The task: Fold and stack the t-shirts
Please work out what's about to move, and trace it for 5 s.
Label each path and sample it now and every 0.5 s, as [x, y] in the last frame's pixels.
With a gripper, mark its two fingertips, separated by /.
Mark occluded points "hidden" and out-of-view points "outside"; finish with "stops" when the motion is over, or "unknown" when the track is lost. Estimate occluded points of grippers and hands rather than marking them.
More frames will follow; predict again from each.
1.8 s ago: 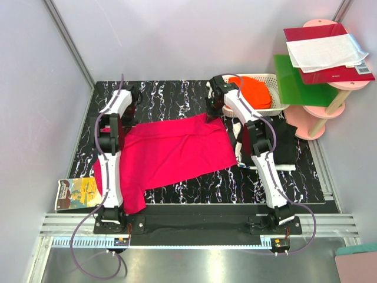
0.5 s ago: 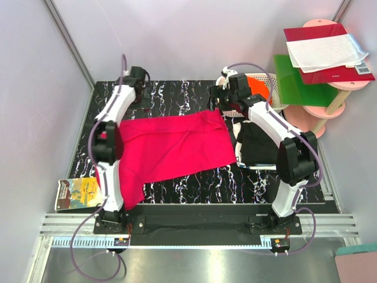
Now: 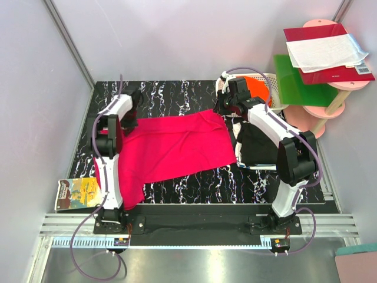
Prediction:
robot's left gripper: [126, 135]/[126, 135] [133, 124]/[133, 124] [121, 115]/[140, 112] [105, 124]/[120, 121] [112, 137]/[126, 135] [120, 140]/[120, 140] [102, 117]/[102, 117] [110, 121]/[110, 121] [88, 143]/[106, 143] [125, 125]/[125, 125] [129, 130]/[129, 130]
robot's right gripper: [214, 110]/[215, 110] [210, 110]/[220, 109] [210, 112]/[222, 112] [208, 115]/[220, 115] [208, 117]/[219, 117] [207, 118]/[219, 118] [207, 121]/[218, 121] [207, 122]/[219, 121] [206, 122]/[217, 122] [211, 123]/[211, 123] [209, 125]/[209, 125]

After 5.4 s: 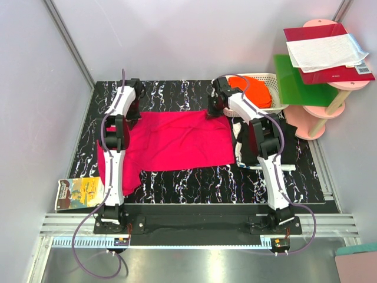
pink-red t-shirt: [161, 145] [160, 140] [159, 136] [159, 136] [159, 136] [159, 136] [159, 136] [159, 136] [159, 136] [159, 136] [161, 131]
robot's left gripper: [130, 129]/[130, 129] [129, 123]/[129, 123] [117, 106]/[132, 99] [117, 161]/[136, 158] [121, 176]/[139, 174] [119, 179]/[136, 179] [127, 180]/[132, 180] [127, 175]/[127, 175] [121, 174]/[136, 172] [131, 174]/[131, 174] [119, 153]/[119, 153]
robot's right gripper: [207, 118]/[207, 118] [202, 112]/[216, 113] [208, 120]/[224, 119] [219, 160]/[230, 163] [217, 163]/[228, 167] [217, 162]/[217, 162] [216, 159]/[216, 159] [216, 154]/[216, 154] stops

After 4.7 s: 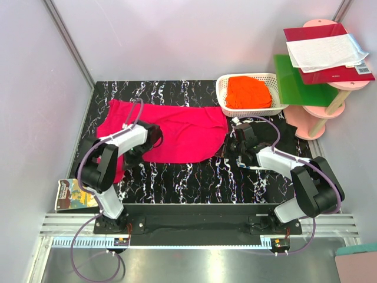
pink-red t-shirt: [159, 136] [163, 127] [163, 127] [163, 127] [163, 127] [163, 127] [163, 127] [163, 127] [165, 124] [164, 123] [161, 123]
robot's left gripper: [123, 169]/[123, 169] [122, 132]/[122, 132] [124, 121]/[124, 121] [122, 118]/[122, 118] [121, 124]/[121, 124] [121, 124]/[121, 124] [121, 125]/[121, 125] [121, 125]/[121, 125] [115, 123]/[115, 123] [113, 111]/[113, 111] [111, 114]/[126, 116]
robot's right gripper: [216, 154]/[216, 154] [219, 144]/[219, 144] [219, 136]/[219, 136] [213, 130]/[226, 132] [217, 137]/[228, 139] [221, 141]/[222, 141] [221, 140]/[224, 141] [223, 140]/[223, 140] [224, 128]/[224, 128] [213, 130]/[230, 132] [215, 132]/[233, 134]

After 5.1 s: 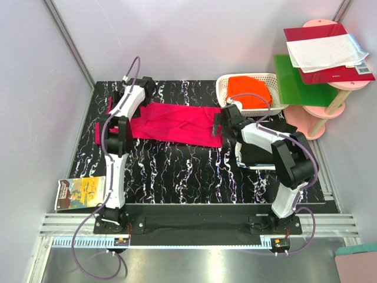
robot's left gripper: [109, 117]/[124, 119] [108, 140]/[115, 139] [112, 132]/[130, 127] [112, 140]/[125, 132] [119, 137]/[125, 133] [126, 138]/[127, 137] [119, 135]/[119, 135] [107, 114]/[107, 114] [113, 116]/[113, 116] [101, 113]/[114, 102] [136, 120]/[136, 120]
robot's right gripper: [215, 132]/[233, 134] [210, 130]/[210, 130] [210, 138]/[210, 138] [210, 139]/[210, 139] [210, 139]/[210, 139] [210, 139]/[210, 139] [210, 139]/[210, 139] [208, 138]/[208, 138] [209, 138]/[209, 138] [219, 133]/[219, 133] [204, 123]/[214, 124]

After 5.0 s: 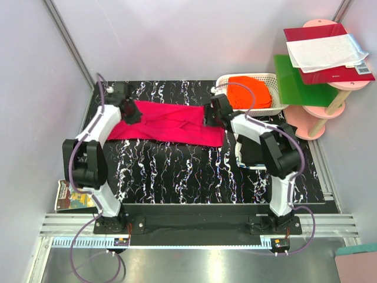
pink-red t-shirt: [161, 122] [162, 122] [164, 125] [168, 136] [175, 139] [183, 139] [187, 139] [188, 140] [188, 140] [185, 142] [180, 145]
robot's left gripper: [140, 121]/[140, 121] [167, 138]/[167, 138] [151, 127]/[151, 127] [124, 142]/[124, 142] [130, 122]/[130, 122] [151, 117]/[151, 117] [158, 117]/[162, 115] [157, 140]/[157, 140] [189, 159]/[189, 159] [192, 167]/[192, 167] [152, 160]/[152, 160]
robot's right gripper: [203, 122]/[212, 122] [204, 110]/[204, 110] [209, 122]/[209, 122] [209, 147]/[209, 147] [206, 163]/[206, 163] [211, 142]/[211, 142] [210, 140]/[210, 140] [179, 119]/[179, 119] [171, 120]/[171, 120] [179, 115]/[179, 115] [184, 113]/[184, 113]

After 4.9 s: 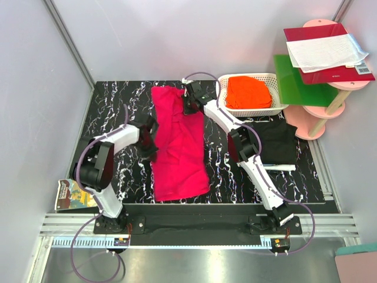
robot's left gripper: [156, 161]/[156, 161] [159, 150]/[167, 148] [134, 155]/[151, 148] [131, 166]/[148, 159] [129, 168]/[146, 160] [129, 169]/[146, 162] [130, 172]/[147, 165] [131, 174]/[148, 167] [143, 186]/[156, 177] [157, 189]/[168, 181] [151, 195]/[165, 188]
robot's right gripper: [184, 113]/[184, 113] [188, 118]/[198, 117] [172, 154]/[184, 151] [160, 189]/[172, 186] [156, 194]/[162, 193] [159, 193]/[159, 193] [165, 191]/[165, 191] [174, 201]/[184, 199] [192, 188]/[204, 187] [198, 196]/[210, 197] [197, 196]/[209, 197]

